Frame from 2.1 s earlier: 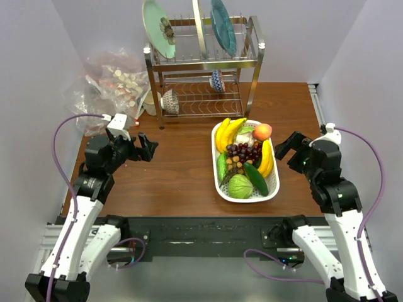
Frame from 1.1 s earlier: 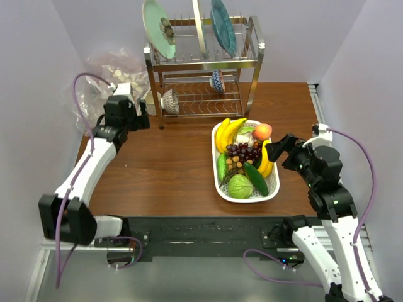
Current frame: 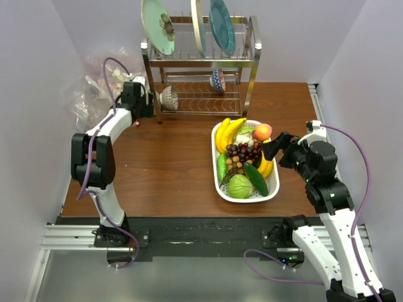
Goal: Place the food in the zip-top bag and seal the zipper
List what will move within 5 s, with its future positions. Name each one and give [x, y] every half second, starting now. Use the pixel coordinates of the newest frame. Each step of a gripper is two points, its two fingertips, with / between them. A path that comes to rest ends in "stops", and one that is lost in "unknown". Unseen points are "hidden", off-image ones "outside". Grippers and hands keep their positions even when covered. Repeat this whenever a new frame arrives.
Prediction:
clear zip-top bag with white dots: [121, 89] [121, 89] [121, 89] [121, 89] [121, 89] [121, 90] [122, 90] [113, 80] [103, 74] [120, 100] [137, 124]
robot's left gripper: [131, 111]/[148, 112] [118, 103]/[134, 102] [121, 96]/[135, 94] [133, 95]/[136, 95] [133, 90]/[133, 90] [128, 85]/[140, 83] [137, 93]/[137, 93] [126, 77]/[126, 77] [106, 66]/[106, 66] [127, 101]/[127, 101] [143, 126]/[143, 126]
robot's right gripper: [262, 144]/[282, 149] [260, 145]/[279, 149] [259, 145]/[279, 149] [259, 145]/[278, 150] [258, 145]/[278, 150] [258, 145]/[278, 150] [258, 145]/[277, 150] [257, 145]/[276, 150] [244, 143]/[260, 146] [212, 142]/[226, 140] [175, 151]/[188, 147]

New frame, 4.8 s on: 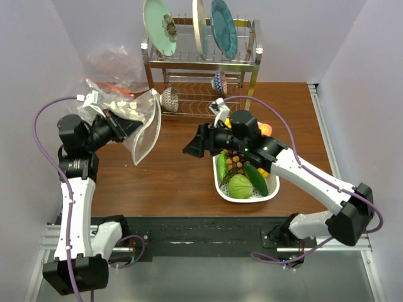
clear zip-top bag with white dots: [134, 121] [142, 131] [145, 138] [168, 149] [170, 150] [166, 149] [162, 153] [163, 150] [167, 148] stops
robot's left gripper: [141, 122]/[141, 122] [147, 132]/[147, 132] [149, 139]/[150, 139] [149, 138]/[160, 141] [160, 144]/[166, 146] [154, 134]/[154, 134] [152, 146]/[152, 146] [159, 141]/[159, 141] [162, 141]/[162, 141] stops
robot's right gripper: [184, 150]/[197, 146] [163, 149]/[175, 145] [168, 144]/[168, 144] [177, 148]/[177, 148] [176, 147]/[176, 147] [177, 146]/[177, 146] [183, 153]/[195, 151] [219, 132]/[239, 130] [222, 121]/[242, 122] [231, 118]/[245, 123] [240, 115]/[245, 117]

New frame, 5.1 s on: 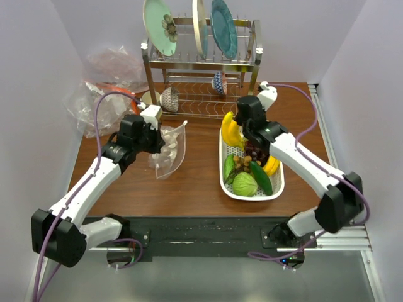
clear zip-top bag with white dots: [169, 150] [167, 149] [170, 148] [175, 146] [179, 144] [183, 134] [182, 134] [176, 139] [178, 143] [189, 146] [183, 146]
yellow banana bunch: [232, 130] [227, 127] [208, 123] [188, 117] [185, 118] [190, 123] [190, 130] [183, 137] [182, 144] [187, 150] [185, 149]
white cauliflower with green leaves: hidden [247, 138] [238, 138] [236, 138] [236, 138] [236, 138] hidden hidden hidden [236, 138] hidden
robot's left gripper: [164, 142]/[164, 142] [164, 141]/[164, 141] [165, 144]/[165, 144] [170, 131]/[170, 131] [175, 131]/[175, 131] [178, 119]/[178, 119] [185, 122]/[185, 122] [188, 120]/[188, 120] [191, 123]/[191, 123] [185, 132]/[185, 132] [183, 135]/[183, 135]
robot's right gripper: [242, 112]/[246, 114] [241, 109]/[245, 112] [217, 104]/[220, 106] [202, 100]/[203, 101] [198, 99]/[197, 100] [201, 111]/[202, 110] [198, 117]/[201, 116] [187, 126]/[190, 123] [178, 144]/[180, 137] [189, 153]/[196, 141] [203, 153]/[213, 146]

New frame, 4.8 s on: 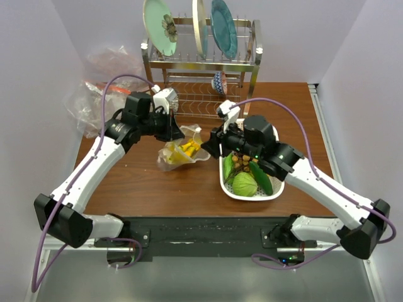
clear zip-top bag with white dots: [183, 148] [184, 143] [186, 141] [186, 143] [186, 146] [190, 144] [189, 137] [175, 137] [168, 140] [175, 152] [176, 148]
yellow banana bunch: [184, 150] [186, 147] [188, 146] [188, 147] [187, 149] [193, 149] [192, 148] [168, 153] [165, 149] [160, 158] [162, 155]
robot's left gripper: [184, 136]/[184, 136] [182, 133]/[182, 133] [181, 133]/[181, 133] [180, 135]/[180, 135] [180, 136]/[180, 136] [179, 135]/[179, 135] [174, 131]/[174, 131] [165, 129]/[165, 129] [152, 124]/[152, 124] [177, 145]/[177, 145] [181, 137]/[181, 137]
robot's right gripper: [201, 146]/[209, 138] [208, 153]/[217, 148] [209, 149]/[219, 145] [213, 145]/[225, 141] [217, 151]/[228, 146] [211, 150]/[211, 150] [200, 121]/[200, 121] [196, 129]/[196, 129] [186, 135]/[188, 135] [217, 145]/[232, 141] [227, 139]/[243, 136]

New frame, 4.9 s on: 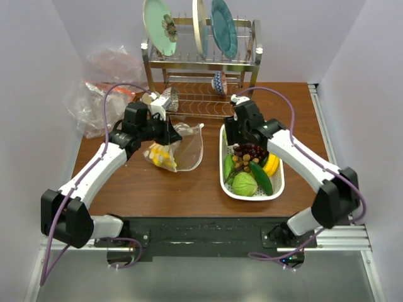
clear zip-top bag with white dots: [176, 148] [177, 148] [179, 148] [179, 148] [179, 148] [179, 147] [181, 146] [183, 145] [184, 143] [185, 139] [181, 127]
yellow banana bunch: [161, 155] [166, 152] [171, 150] [171, 150] [171, 150] [172, 150] [175, 152] [178, 152] [178, 150] [177, 145] [171, 134]
white cauliflower with green leaves: [236, 138] [236, 138] [236, 138] [234, 137] [231, 135] [223, 134] [204, 137] [192, 138] [193, 141] [194, 142] [188, 133]
robot's left gripper: [181, 137]/[181, 137] [182, 135]/[182, 135] [182, 134]/[182, 134] [183, 134]/[183, 134] [182, 134]/[182, 134] [181, 133]/[181, 133] [182, 129]/[182, 129] [183, 128]/[183, 128] [183, 126]/[183, 126] [187, 123]/[187, 123] [187, 123]/[187, 123]
robot's right gripper: [229, 139]/[243, 136] [226, 136]/[245, 129] [226, 143]/[244, 133] [231, 141]/[242, 136] [227, 129]/[239, 125] [219, 135]/[230, 131] [202, 141]/[208, 138] [193, 135]/[197, 135] [194, 140]/[200, 141] [192, 138]/[200, 140] [187, 126]/[196, 127]

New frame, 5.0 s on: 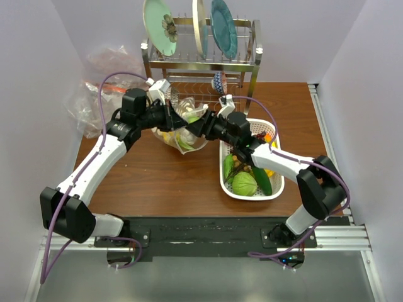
clear zip-top bag with white dots: [181, 127] [181, 130] [182, 135] [184, 143] [186, 148] [186, 147] [193, 135] [187, 144] [182, 148] [181, 148] [173, 148]
yellow banana bunch: [171, 133] [172, 137] [173, 143] [176, 152] [178, 157] [179, 158] [202, 154] [195, 162] [181, 165] [176, 163] [166, 158]
white cauliflower with green leaves: [188, 133] [190, 134] [191, 137] [192, 144] [193, 148] [192, 147] [204, 137] [198, 145] [191, 151] [186, 150] [180, 151]
robot's left gripper: [187, 123]/[187, 123] [185, 122]/[185, 122] [187, 123]/[187, 123] [186, 128]/[186, 128] [185, 128]/[185, 128] [184, 127]/[184, 127] [164, 118]/[164, 118] [164, 130]/[164, 130] [166, 127]/[166, 127] stops
robot's right gripper: [187, 126]/[196, 127] [189, 128]/[199, 127] [185, 132]/[201, 130] [203, 130]/[220, 125] [209, 152]/[221, 149] [209, 152]/[209, 152] [198, 122]/[198, 122] [196, 129]/[198, 128] [214, 135]/[221, 132] [233, 147]/[249, 143] [229, 138]/[247, 133]

